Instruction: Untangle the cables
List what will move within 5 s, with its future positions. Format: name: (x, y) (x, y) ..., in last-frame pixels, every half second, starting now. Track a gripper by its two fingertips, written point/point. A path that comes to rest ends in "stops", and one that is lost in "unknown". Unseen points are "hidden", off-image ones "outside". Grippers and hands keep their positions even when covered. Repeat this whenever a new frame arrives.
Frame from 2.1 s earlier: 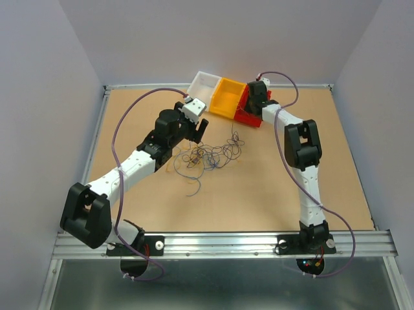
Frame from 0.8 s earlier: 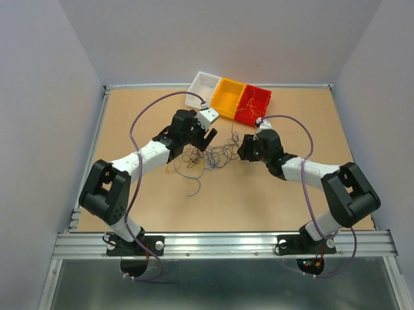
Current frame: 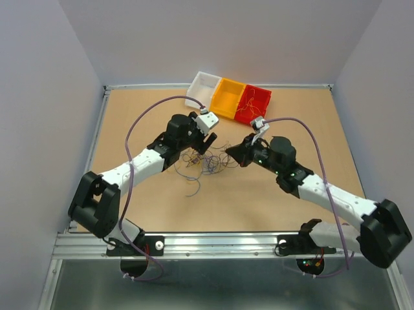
blue and dark purple cable tangle: (207, 162) (215, 170) (218, 169) stops
thin yellow cable: (208, 158) (216, 154) (215, 139) (220, 116) (227, 94) (225, 116) (222, 133) (220, 142) (221, 145) (222, 147) (223, 149)
thin yellow cable: (190, 163) (191, 164) (195, 162) (198, 162) stops
robot's left gripper: (200, 128)/(212, 141) (193, 121)/(206, 137) (201, 129)/(211, 148) (209, 136)/(216, 152) (222, 146)/(222, 146) (217, 126)/(217, 126) (216, 128)/(216, 128) (216, 142)/(216, 142) (218, 148)/(218, 148) (223, 152)/(223, 152) (224, 152)/(224, 152)
robot's right gripper: (226, 150)/(226, 150) (230, 131)/(230, 131) (219, 102)/(219, 102) (216, 65)/(216, 65) (235, 38)/(235, 38) (240, 83)/(240, 83) (227, 129)/(227, 129) (224, 146)/(224, 146) (225, 143)/(225, 143) (222, 145)/(222, 145) (221, 145)/(222, 144)

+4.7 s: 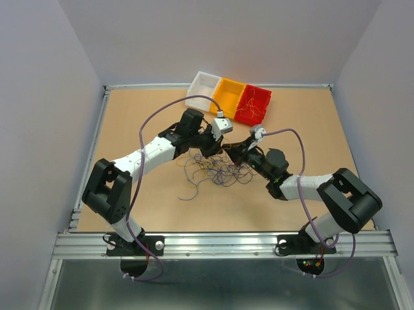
thin yellow cable: (222, 148) (224, 149) (227, 146) (238, 124) (252, 97) (255, 98) (252, 106) (250, 109) stops
robot's left gripper: (223, 152)/(223, 152) (224, 152)/(224, 152) (222, 148)/(224, 154) (198, 123)/(208, 135) stops
robot's right gripper: (222, 144)/(222, 144) (221, 144)/(222, 144) (224, 140)/(224, 140) (240, 93)/(240, 93) (257, 56)/(257, 56) (264, 61)/(264, 61) (265, 82)/(265, 82) (252, 102)/(252, 102) (252, 107)/(252, 107) (257, 105)/(259, 106) (257, 103)/(260, 103)

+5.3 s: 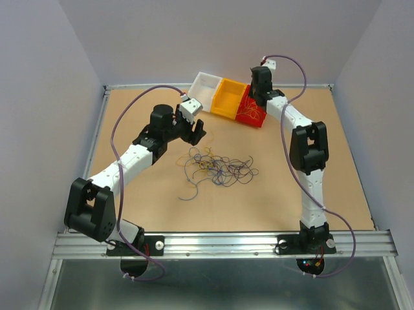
joined white, yellow and red bins: (228, 99) (232, 101) (233, 101) (233, 101) (233, 101) (233, 101) (233, 101) (234, 103) (236, 105) (238, 109) (240, 112)
thin yellow cable: (250, 109) (253, 112) (255, 112) (256, 112) (256, 112) (256, 110) (256, 109) (257, 111) (259, 114) (262, 116) (264, 118)
robot's right gripper: (256, 91)/(256, 91) (255, 105)/(255, 105) (257, 90)/(266, 93) (249, 109)/(268, 114) (246, 119)/(256, 122) (250, 112)/(250, 112) (256, 100)/(256, 100) (254, 108)/(254, 108) (260, 120)/(260, 120) (261, 126)/(263, 127) (260, 117)/(270, 119)

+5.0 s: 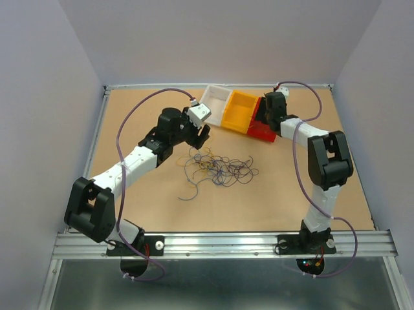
blue and dark purple cable tangle: (219, 171) (219, 171) (219, 171) (219, 171) (219, 173) (221, 173) (214, 178) stops
thin yellow cable: (199, 161) (199, 161) (199, 162) (199, 163) (200, 164) (201, 140) (185, 134) (185, 134) (183, 137) (174, 134) (172, 130)
robot's left gripper: (198, 125)/(209, 136) (198, 133)/(207, 148) (207, 155)/(211, 171) (205, 166)/(205, 166) (209, 148)/(209, 148) (203, 99)/(203, 99) (186, 86)/(186, 86) (180, 88)/(180, 88) (179, 87)/(179, 87) (163, 78)/(163, 78) (163, 71)/(163, 71)
robot's right gripper: (259, 115)/(271, 118) (256, 109)/(270, 113) (249, 129)/(265, 131) (247, 132)/(262, 132) (230, 145)/(241, 141) (206, 157)/(214, 148) (203, 172)/(206, 162) (205, 168)/(210, 152) (191, 170)/(194, 161) (187, 168)/(191, 158) (178, 167)/(182, 154)

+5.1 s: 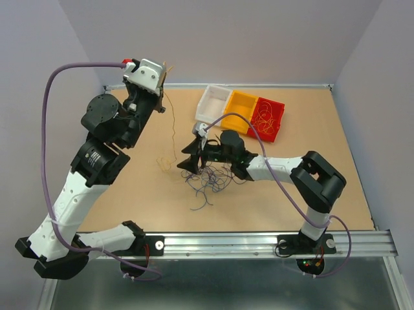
thin yellow cable: (172, 129) (172, 125) (173, 137) (180, 158) (186, 162) (184, 145) (186, 141) (192, 135) (190, 136) (198, 133) (219, 126)
robot's left gripper: (165, 71)/(165, 71) (163, 62)/(163, 62) (164, 68)/(164, 68) (180, 87)/(180, 87) (185, 101)/(185, 101) (183, 103)/(183, 103) (183, 113)/(183, 113) (192, 124)/(192, 124) (197, 127)/(197, 127) (208, 106)/(208, 106) (245, 103)/(245, 103)
robot's right gripper: (176, 166)/(180, 153) (168, 154)/(168, 154) (171, 162)/(171, 162) (184, 180)/(184, 180) (186, 181)/(186, 181) (193, 144)/(193, 144) (193, 139)/(193, 139) (204, 135)/(204, 135) (202, 133)/(202, 133) (211, 118)/(211, 118) (250, 111)/(250, 111)

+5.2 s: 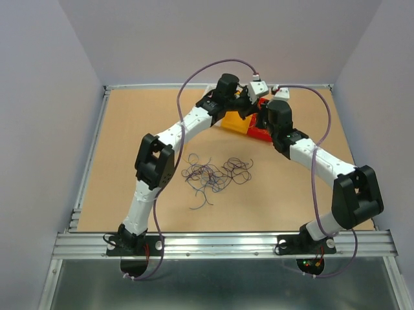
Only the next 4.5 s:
thin yellow cable: (226, 124) (247, 122) (261, 124) (263, 124) stops
robot's left gripper: (259, 110)/(259, 110) (263, 124)/(263, 124) (257, 115)/(264, 124) (244, 104)/(253, 116) (193, 116)/(207, 130) (183, 124)/(198, 137) (182, 125)/(197, 137) (180, 125)/(196, 136) (179, 127)/(194, 138) (177, 128)/(192, 137)
robot's right gripper: (257, 113)/(257, 113) (272, 117)/(272, 117) (266, 109)/(266, 109) (261, 119)/(261, 119) (262, 116)/(268, 118) (261, 111)/(273, 114) (268, 129)/(272, 130) (267, 127)/(267, 127) (263, 119)/(263, 119) (261, 113)/(274, 116)

